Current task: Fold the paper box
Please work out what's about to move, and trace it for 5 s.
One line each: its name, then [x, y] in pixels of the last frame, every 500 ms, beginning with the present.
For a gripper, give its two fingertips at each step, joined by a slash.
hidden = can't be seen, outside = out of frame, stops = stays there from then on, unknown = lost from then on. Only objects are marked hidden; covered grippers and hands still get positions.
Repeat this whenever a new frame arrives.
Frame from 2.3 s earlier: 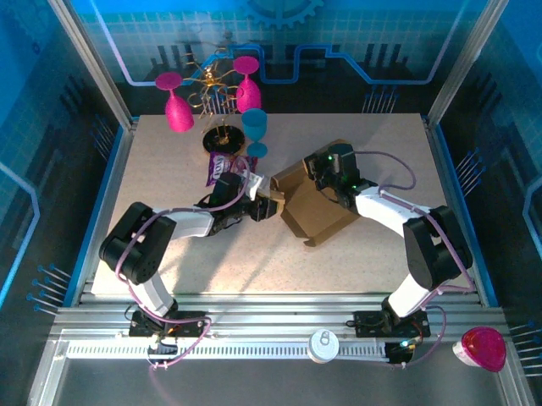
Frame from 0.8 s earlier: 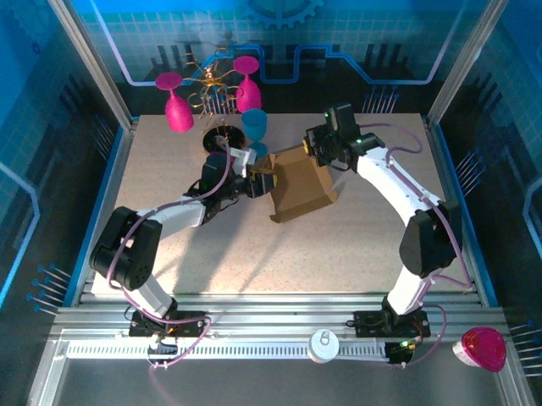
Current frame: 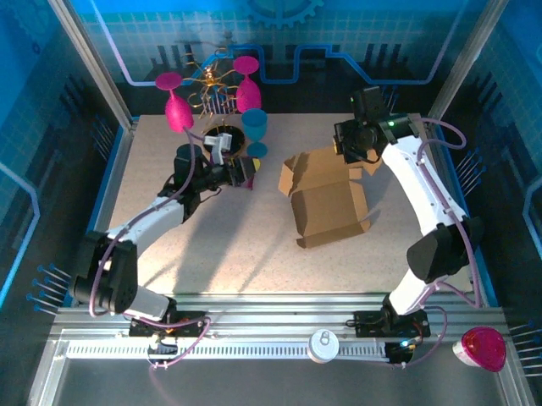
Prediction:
robot's left gripper: [252, 163]/[259, 163] [269, 179]/[276, 180] [283, 183]/[288, 186] [289, 186]/[293, 189] [288, 189]/[293, 192] [287, 192]/[293, 193] [266, 198]/[271, 182] [282, 199]/[281, 178] [283, 197]/[279, 177] [288, 196]/[283, 176] [284, 199]/[280, 179]
robot's right gripper: [336, 147]/[336, 147] [336, 150]/[336, 151] [336, 150]/[336, 151] [333, 150]/[333, 150] [329, 157]/[329, 157] [328, 155]/[328, 155] [330, 154]/[330, 155] [331, 153]/[331, 154] [330, 151]/[330, 152] [329, 153]/[329, 153] [328, 159]/[328, 159]

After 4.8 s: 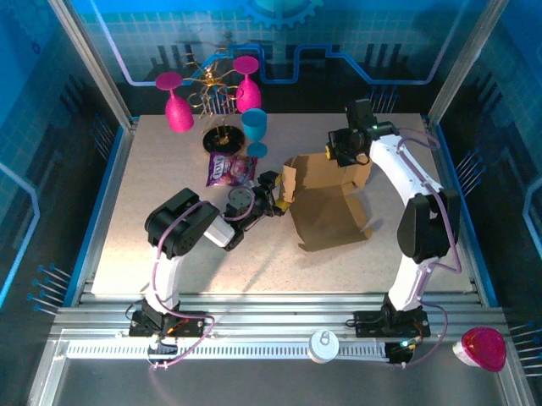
brown cardboard box: [327, 197] [327, 203] [324, 190] [323, 188] [323, 187] [323, 187] [325, 192] [327, 198] [328, 199] [328, 198] [326, 193]
robot's left gripper: [287, 196]/[282, 176] [282, 196]/[278, 176] [267, 201]/[275, 178] [238, 164]/[254, 149] [289, 206]/[296, 198] [291, 209]/[297, 202] [280, 214]/[285, 207] [275, 207]/[277, 205] [266, 181]/[271, 179] [274, 188]/[281, 190] [280, 187]/[287, 190]
robot's right gripper: [328, 154]/[328, 154] [327, 158]/[327, 158] [328, 149]/[328, 149] [327, 148]/[327, 148] [325, 148]/[325, 148] [325, 148]/[325, 148] [324, 150]/[324, 150] [323, 155]/[323, 155] [322, 156]/[322, 156] [320, 159]/[320, 159] [313, 148]/[313, 149]

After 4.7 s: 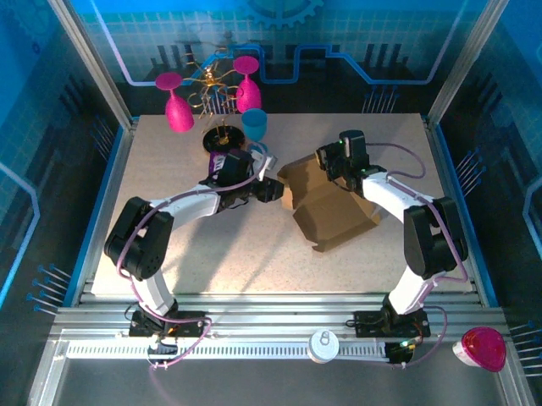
brown cardboard box: [329, 198] [324, 190] [320, 183] [319, 182] [313, 175] [308, 171] [333, 190] [335, 192] [334, 189] [336, 187] [336, 183]
robot's left gripper: [277, 186]/[284, 189] [280, 191]/[286, 193] [282, 189]/[288, 191] [286, 188]/[290, 189] [285, 182]/[290, 184] [274, 175]/[285, 179] [274, 183]/[283, 190] [282, 193]/[289, 199] [286, 188]/[292, 192] [291, 186]/[297, 190] [291, 179]/[298, 184]
robot's right gripper: [318, 154]/[318, 155] [312, 149]/[312, 149] [311, 148]/[311, 148] [310, 148]/[311, 149] [310, 147]/[310, 147] [310, 144]/[310, 144] [327, 151]/[327, 151] [322, 154]/[322, 154] [320, 151]/[320, 151] [320, 149]/[320, 149] [321, 145]/[321, 145]

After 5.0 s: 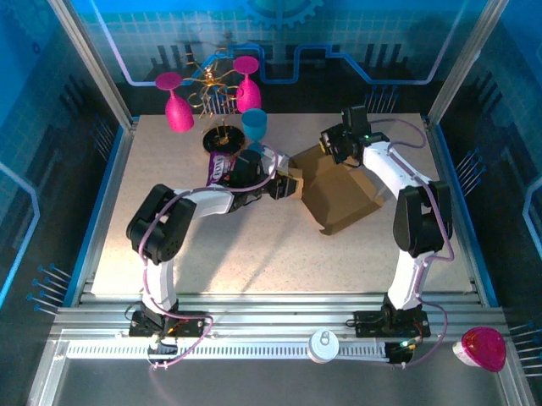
brown cardboard box: [336, 183] [337, 178] [336, 176] [334, 177] [331, 176] [329, 176] [329, 177] [326, 177] stops
robot's left gripper: [291, 179]/[298, 183] [294, 175]/[299, 178] [293, 173]/[300, 175] [294, 167]/[300, 169] [294, 166]/[300, 167] [282, 174]/[291, 175] [281, 175]/[291, 176] [279, 175]/[289, 175] [279, 172]/[289, 172] [280, 167]/[292, 167] [282, 163]/[290, 163]

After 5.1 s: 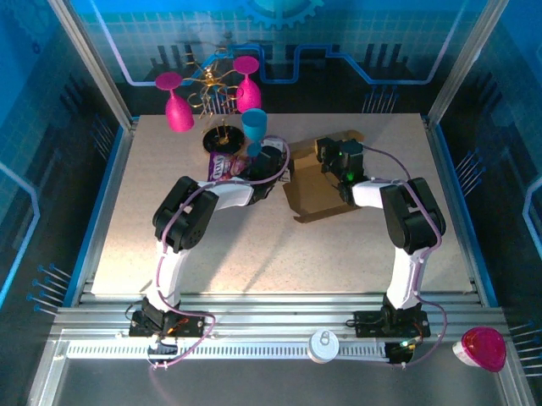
brown cardboard box: [324, 175] [323, 177] [322, 179] [318, 182] [316, 165] [315, 171] [313, 179] [312, 186] [312, 189] [314, 185] [315, 181]
robot's left gripper: [282, 162]/[289, 163] [283, 160]/[286, 160] [281, 161]/[282, 162] [280, 162]/[281, 162] [275, 143]/[276, 143] [268, 155]/[270, 155] [268, 160]/[269, 160] [268, 160]/[269, 160] [268, 162]/[269, 162] [270, 158]/[271, 158] [271, 155]/[272, 155]
robot's right gripper: [317, 142]/[317, 142] [317, 141]/[317, 141] [316, 142]/[316, 142] [329, 129]/[329, 143] [371, 106]/[376, 120] [346, 110]/[354, 121] [338, 119]/[347, 130] [334, 128]/[341, 139] [333, 136]/[333, 136] [345, 132]/[352, 144] [347, 167]/[356, 175]

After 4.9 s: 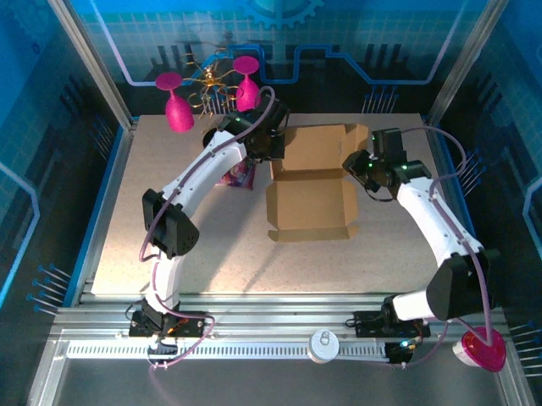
brown cardboard box: [315, 181] [312, 181] [306, 181] [301, 181] [308, 179] [311, 175] stops
robot's right gripper: [348, 166]/[356, 174] [346, 169]/[347, 170] [335, 168]/[335, 168] [321, 172]/[323, 171] [297, 156]/[318, 148] [378, 112]/[384, 120] [362, 127]/[362, 132] [350, 133]/[352, 137] [335, 135]/[341, 138] [330, 140]/[339, 140] [337, 138]/[338, 138]

